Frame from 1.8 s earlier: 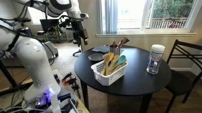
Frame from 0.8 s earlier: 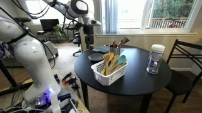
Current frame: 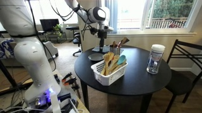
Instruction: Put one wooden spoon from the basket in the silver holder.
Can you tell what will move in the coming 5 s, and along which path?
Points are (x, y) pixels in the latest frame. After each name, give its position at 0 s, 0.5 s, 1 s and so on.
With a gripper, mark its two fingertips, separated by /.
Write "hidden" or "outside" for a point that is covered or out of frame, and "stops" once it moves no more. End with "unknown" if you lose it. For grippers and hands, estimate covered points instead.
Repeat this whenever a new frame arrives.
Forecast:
gripper: (101, 52)/(101, 52) (104, 54)/(104, 54) (104, 54)/(104, 54) (104, 51)/(104, 52) (105, 51)/(106, 53) (108, 54)/(108, 56) (109, 53)/(109, 55) (107, 52)/(108, 55) (107, 52)/(107, 56) (106, 54)/(107, 56) (107, 54)/(107, 55)

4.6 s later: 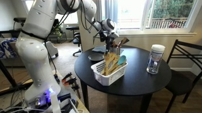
slotted wooden spoon: (107, 64) (108, 63) (113, 51) (116, 43) (118, 37) (118, 34) (115, 35) (113, 33) (111, 32) (109, 38) (109, 42)
gripper: (106, 54)/(107, 56) (108, 53)/(108, 54) (111, 38)/(111, 39) (112, 30)/(113, 31) (113, 26)/(113, 26) (115, 24)/(115, 24) (111, 27)/(111, 27) (108, 23)/(109, 23) (107, 22)/(107, 21) (107, 28)/(107, 28) (107, 33)/(108, 32)

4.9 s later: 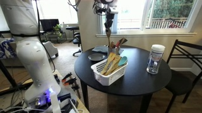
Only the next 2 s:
slotted wooden spoon: (109, 41) (110, 44) (110, 45) (117, 47) (117, 47)
gripper: (107, 32)/(108, 32) (107, 37)/(109, 37) (105, 39)/(110, 37) (107, 35)/(113, 32) (106, 35)/(112, 32)

